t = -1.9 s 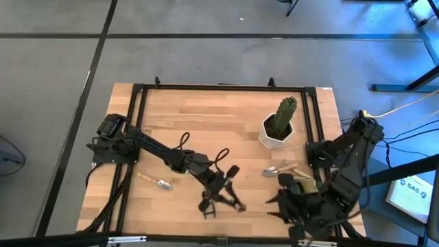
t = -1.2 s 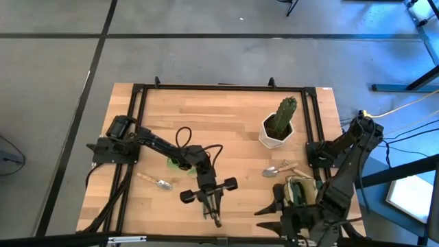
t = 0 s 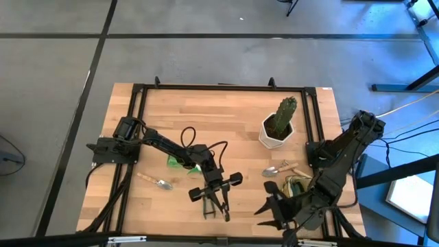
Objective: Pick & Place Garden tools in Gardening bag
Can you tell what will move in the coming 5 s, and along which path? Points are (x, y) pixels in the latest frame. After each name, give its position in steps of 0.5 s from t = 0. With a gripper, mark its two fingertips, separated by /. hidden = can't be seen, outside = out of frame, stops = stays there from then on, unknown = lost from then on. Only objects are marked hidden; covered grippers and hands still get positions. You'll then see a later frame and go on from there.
green-handled pruning shears: (226, 215) (230, 215) (235, 215) (240, 212) (246, 209) (253, 208) (257, 208) (256, 208) (254, 208) (252, 208) (251, 208)
robot's left gripper: (227, 211)/(224, 212) (226, 213)/(223, 214) (236, 213)/(233, 214) (236, 212)/(233, 213) (247, 207)/(244, 208) (255, 207)/(252, 208) (259, 206)/(257, 208) (258, 204)/(255, 205) (255, 205)/(252, 206) (255, 201)/(252, 202) (253, 204)/(249, 205)
robot's right gripper: (258, 224)/(255, 215) (269, 217)/(264, 208) (267, 210)/(263, 201) (270, 212)/(264, 203) (268, 210)/(263, 202) (269, 212)/(264, 204) (264, 204)/(260, 197) (262, 201)/(259, 193) (263, 204)/(259, 193) (264, 209)/(259, 196) (258, 211)/(252, 199)

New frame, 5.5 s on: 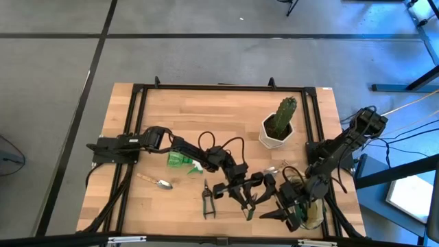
green-handled pruning shears: (249, 209) (250, 209) (250, 208) (248, 210) (248, 211) (247, 212) (247, 212) (247, 209) (255, 205) (269, 199) (280, 193)
robot's left gripper: (251, 206)/(248, 208) (251, 207)/(248, 208) (252, 207)/(249, 208) (249, 208)/(246, 210) (250, 209)/(247, 210) (251, 209)/(248, 211) (252, 208)/(249, 210) (247, 207)/(241, 208) (248, 183)/(246, 184) (246, 178)/(244, 179) (246, 179)/(244, 180)
robot's right gripper: (259, 217)/(253, 205) (257, 220)/(251, 207) (249, 223)/(244, 210) (250, 222)/(246, 211) (248, 218)/(246, 212) (247, 218)/(245, 214) (246, 216)/(245, 214) (246, 215)/(246, 213) (254, 212)/(254, 210) (268, 202)/(268, 201) (286, 201)/(286, 200)

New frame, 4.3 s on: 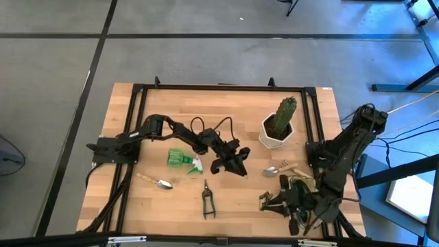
green-handled pruning shears: (264, 201) (275, 195) (287, 189) (296, 185) (297, 185) (296, 186) (295, 189) (293, 191) (293, 191) (293, 188) (294, 185)
robot's right gripper: (263, 208)/(263, 206) (279, 201)/(279, 200) (289, 191)/(289, 190) (291, 192)/(291, 191) (290, 189)/(290, 188) (288, 191)/(288, 190) (282, 191)/(282, 190) (284, 193)/(284, 191) (284, 194)/(284, 193) (286, 190)/(286, 188) (286, 186)/(286, 185)

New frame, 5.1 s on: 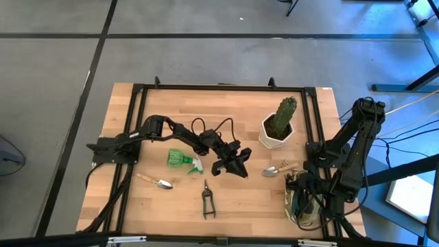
robot's left gripper: (247, 176)/(246, 177) (264, 181)/(262, 183) (275, 175)/(274, 175) (278, 176)/(278, 176) (277, 178)/(277, 178) (276, 175)/(276, 175) (278, 175)/(277, 176) (283, 182)/(282, 184) (281, 182)/(280, 185) (281, 185)/(280, 188) (285, 180)/(283, 183)

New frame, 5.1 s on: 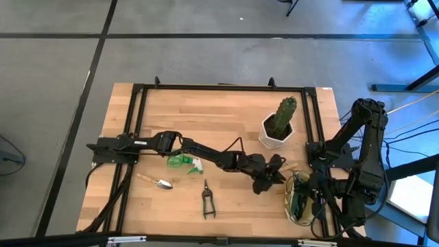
robot's left gripper: (286, 181)/(284, 184) (288, 187)/(286, 188) (287, 174)/(285, 175) (288, 179)/(286, 179) (288, 187)/(285, 187) (290, 189)/(288, 190) (291, 182)/(288, 183) (295, 179)/(293, 179) (293, 183)/(291, 183) stops

